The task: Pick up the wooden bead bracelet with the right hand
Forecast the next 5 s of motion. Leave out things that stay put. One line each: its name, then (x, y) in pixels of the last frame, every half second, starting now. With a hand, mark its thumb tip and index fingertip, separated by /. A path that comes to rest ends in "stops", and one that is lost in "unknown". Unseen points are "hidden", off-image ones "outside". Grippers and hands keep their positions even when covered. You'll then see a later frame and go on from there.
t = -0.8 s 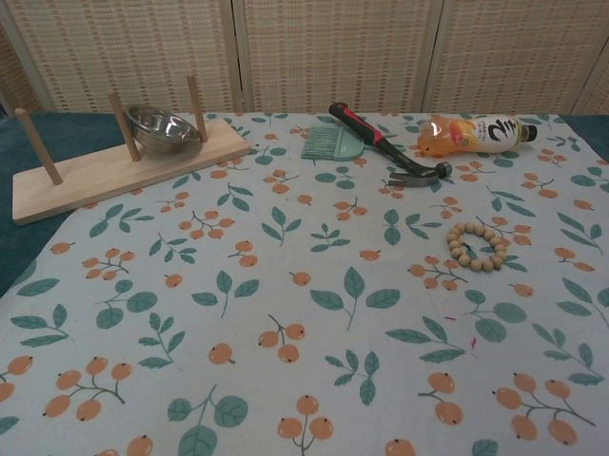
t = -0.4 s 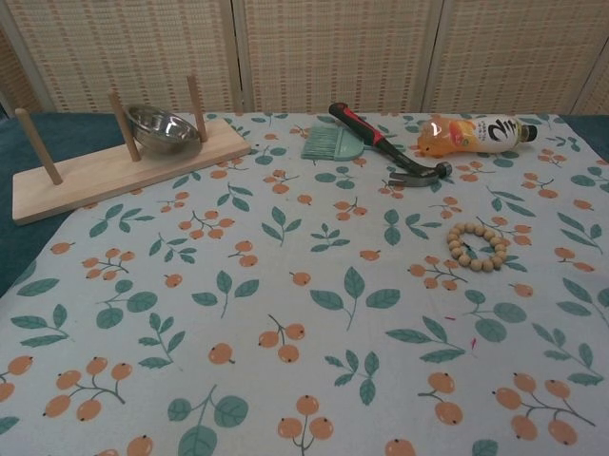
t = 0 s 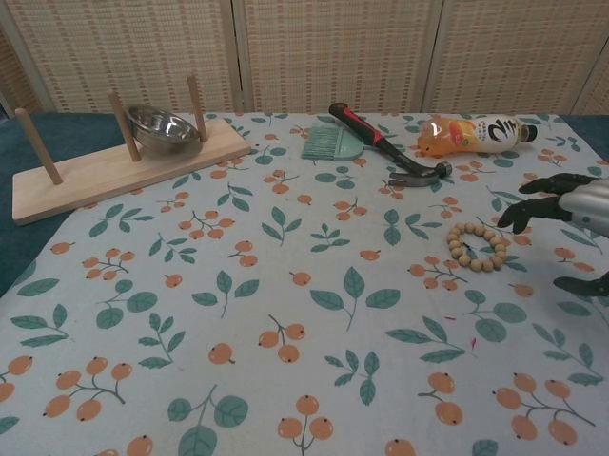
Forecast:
wooden bead bracelet: (477, 247) (478, 247) (482, 250) (470, 244) (468, 175) (459, 169) (452, 183) (448, 193) (444, 196) (450, 192) (450, 201)
right robot hand: (556, 282)/(516, 232) (510, 285)/(481, 253) (494, 278)/(481, 260) (469, 257)/(473, 246) (475, 163)/(471, 176) (496, 125)/(449, 156) (501, 124)/(440, 160) (481, 149)/(450, 172) (472, 165)/(447, 177) (471, 175)/(436, 173) (468, 171)/(423, 182)

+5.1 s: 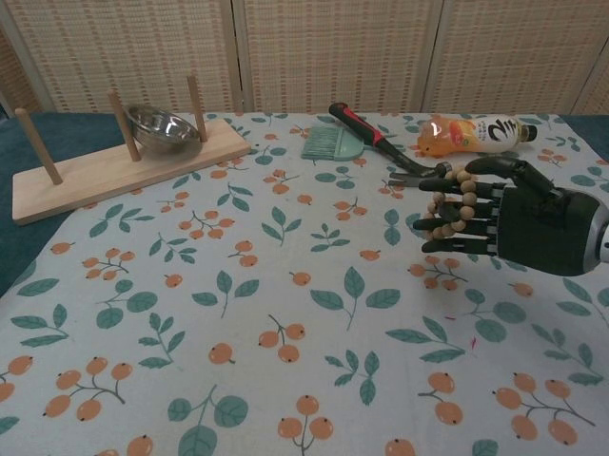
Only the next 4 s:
wooden bead bracelet: (450, 203) (441, 213) (437, 219) (441, 219) (455, 205) (474, 178) (484, 186) (480, 227) (479, 234)
right robot hand: (467, 169)/(421, 184) (462, 178)/(428, 195) (461, 191)/(434, 201) (463, 203)/(438, 201) (473, 193)/(451, 192) (492, 190)/(476, 179) (511, 211)/(502, 198) (501, 253)/(489, 230) (482, 276)/(465, 210)

